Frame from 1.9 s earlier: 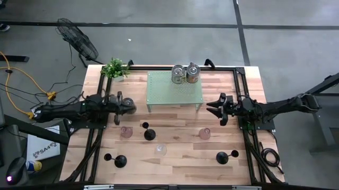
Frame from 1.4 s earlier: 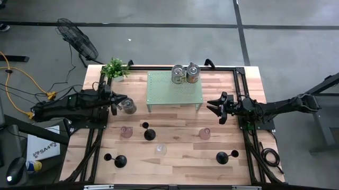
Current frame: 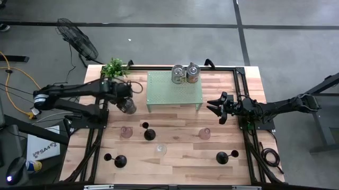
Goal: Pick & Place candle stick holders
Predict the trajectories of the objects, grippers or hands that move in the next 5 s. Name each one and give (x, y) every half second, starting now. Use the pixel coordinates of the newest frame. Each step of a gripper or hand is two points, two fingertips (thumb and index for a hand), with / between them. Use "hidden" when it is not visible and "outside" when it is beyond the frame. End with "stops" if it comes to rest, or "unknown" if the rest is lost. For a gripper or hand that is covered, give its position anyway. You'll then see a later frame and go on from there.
grey candle jar with metal lid: (129, 106) (129, 106) (129, 106) (130, 106) (131, 105) (131, 105) (131, 105) (133, 106) (135, 106) stops
robot's left gripper: (119, 98)/(123, 102) (126, 94)/(128, 97) (128, 97)/(129, 101) (133, 94)/(132, 99) (133, 91)/(133, 96) (135, 93)/(134, 98) (136, 95)/(134, 99) (135, 97)/(134, 99) (131, 101)/(132, 101) stops

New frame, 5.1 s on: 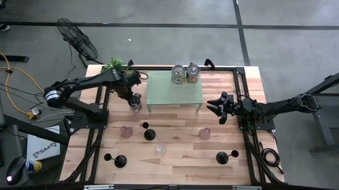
grey candle jar with metal lid: (135, 103) (135, 102) (135, 99) (134, 83) (146, 79) (153, 81) (150, 81) (154, 80) (158, 79) (161, 78) (161, 76)
human hand: outside outside outside outside outside outside (112, 189)/(106, 185) (127, 188)/(120, 181) (142, 187)/(133, 178) (154, 186)/(144, 175) (151, 184)/(142, 174)
robot's left gripper: (130, 99)/(130, 99) (129, 97)/(129, 97) (130, 95)/(130, 95) (127, 78)/(127, 78) (139, 72)/(139, 72) (148, 71)/(148, 71) (151, 73)/(151, 73) (156, 71)/(156, 71) (164, 71)/(164, 71) (170, 70)/(170, 70) (167, 68)/(167, 68)

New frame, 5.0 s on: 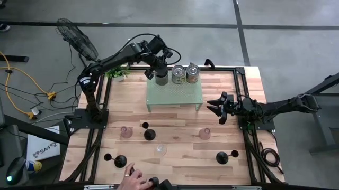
robot's left gripper: (167, 68)/(167, 68) (168, 68)/(168, 68) (167, 67)/(167, 67) (167, 66)/(166, 67) (168, 61)/(166, 64) (158, 59)/(157, 64) (145, 62)/(146, 66) (143, 73)/(145, 76) (133, 93)/(136, 97) (122, 114)/(125, 117) (116, 123)/(119, 125)

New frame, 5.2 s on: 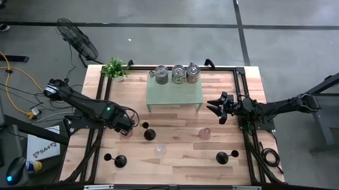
pink glass candlestick holder: (126, 132) (126, 132) (126, 132) (126, 131) (128, 123) (128, 108) (137, 92) (146, 88) (155, 87) (158, 87) (157, 86)
robot's left gripper: (115, 126)/(118, 128) (119, 127)/(122, 129) (119, 128)/(122, 130) (121, 130)/(122, 130) (126, 122)/(127, 123) (127, 107)/(127, 107) (134, 87)/(135, 87) (145, 82)/(145, 83) (152, 83)/(152, 84) (154, 83)/(155, 83) (154, 82)/(154, 82)

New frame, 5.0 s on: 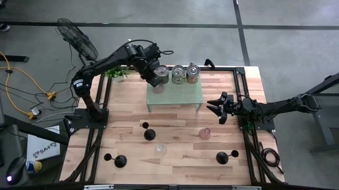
robot's left gripper: (154, 82)/(154, 82) (154, 81)/(155, 83) (155, 79)/(158, 82) (152, 77)/(155, 80) (145, 75)/(148, 79) (140, 86)/(143, 91) (146, 113)/(149, 119) (138, 148)/(138, 155) (145, 141)/(146, 147) (150, 136)/(151, 143) (159, 145)/(160, 151)

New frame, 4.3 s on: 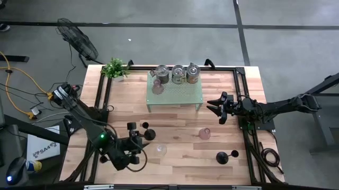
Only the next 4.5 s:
robot's left gripper: (149, 137)/(150, 143) (154, 139)/(154, 146) (162, 151)/(162, 158) (166, 151)/(168, 156) (162, 150)/(166, 154) (162, 149)/(166, 152) (161, 149)/(164, 153) (159, 149)/(163, 153) (160, 151)/(161, 151) (161, 152)/(161, 153)

